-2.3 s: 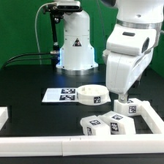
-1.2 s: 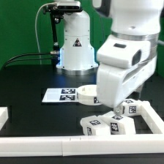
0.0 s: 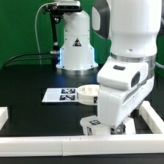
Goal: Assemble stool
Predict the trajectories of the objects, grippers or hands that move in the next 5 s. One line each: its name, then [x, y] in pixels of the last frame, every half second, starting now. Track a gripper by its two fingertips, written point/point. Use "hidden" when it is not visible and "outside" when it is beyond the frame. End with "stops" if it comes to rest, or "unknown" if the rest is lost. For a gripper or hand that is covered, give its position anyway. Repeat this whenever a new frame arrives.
white stool leg: [118, 124] [119, 122] [119, 110] [111, 97] [87, 88] [81, 86] [58, 90] [49, 92] [35, 95] [36, 98] [36, 101]
gripper: [121, 131]/[133, 117] [122, 131]/[132, 120] [123, 113]/[131, 107] [111, 100]/[120, 94] [88, 91]/[98, 87] [80, 91]/[90, 86] [57, 94]/[67, 90] [49, 95]/[59, 91] [30, 99]/[42, 96] [29, 102]/[41, 100] [26, 102]/[47, 97]

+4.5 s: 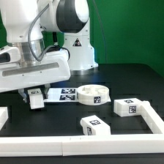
white stool leg: [36, 98] [36, 101] stops
white stool leg: [96, 127] [96, 127] [96, 127] [96, 127] [96, 127] [96, 127] [93, 127] [84, 116] [77, 105] [70, 101] [69, 102]
gripper: [29, 102]/[41, 100] [26, 102]/[47, 97] [44, 104]/[72, 98] [65, 115]/[94, 109] [69, 121]/[98, 114] [78, 127]/[106, 120] [78, 133]/[100, 127] [76, 119]/[90, 116] [70, 105]/[83, 103] [62, 101]/[74, 99] [62, 102]/[74, 101]

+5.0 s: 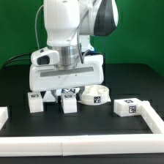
white stool leg: [69, 102] [69, 102] [69, 102] [69, 102] [69, 102] [69, 102] [69, 102] [68, 103] [65, 103] [63, 104] [63, 104]
round white stool seat: [93, 95] [93, 95] [93, 95] [93, 95] [93, 95] [93, 95] [93, 95] [93, 95] [92, 95] [92, 95] [97, 90]
gripper: [62, 102]/[74, 101] [61, 94]/[84, 90] [71, 89]/[93, 85] [75, 92]/[96, 89] [74, 93]/[95, 90] [74, 92]/[95, 90] [68, 88]/[90, 87] [69, 95]/[91, 95] [73, 95]/[87, 95] [75, 95]/[85, 95] [82, 84]/[93, 83]

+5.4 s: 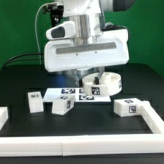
round white stool seat: [102, 84] [108, 92] [113, 106] [119, 117] [126, 122] [131, 125] stops
gripper: [82, 88]/[95, 86] [87, 94]/[100, 92] [91, 116]/[105, 113] [95, 119]/[109, 116] [110, 130]/[123, 127] [116, 133]/[128, 131] [106, 123]/[135, 117] [105, 107]/[134, 102] [103, 106]/[133, 102] [110, 98]/[139, 99] [114, 99]/[136, 105]

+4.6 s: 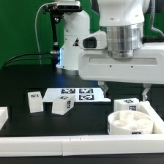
white stool leg: [130, 107] [130, 107] [130, 107] [130, 107] [129, 106] [127, 103] [124, 99] [120, 99] [118, 100] stops
gripper: [111, 98]/[139, 100] [116, 99]/[135, 106] [121, 97]/[135, 106] [121, 97]/[135, 106] [124, 100]/[135, 107] [123, 97]/[132, 101] [119, 93]/[130, 95] [112, 97]/[124, 96] [106, 96]/[126, 95] [105, 99]/[130, 99] [108, 101]/[132, 99]

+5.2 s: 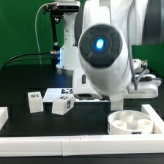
white stool leg: [117, 100] [117, 100] [116, 100] [116, 100] [120, 86] [125, 81] [130, 77] [131, 83] [136, 92] [136, 95] [133, 95]
gripper: [105, 99]/[130, 98] [105, 102]/[129, 103] [107, 102]/[125, 104] [110, 102]/[121, 103] [113, 86]/[126, 86] [119, 82]/[132, 82] [120, 71]/[136, 68] [121, 79]/[137, 76] [128, 79]/[145, 76] [124, 81]/[140, 78] [124, 82]/[141, 78]

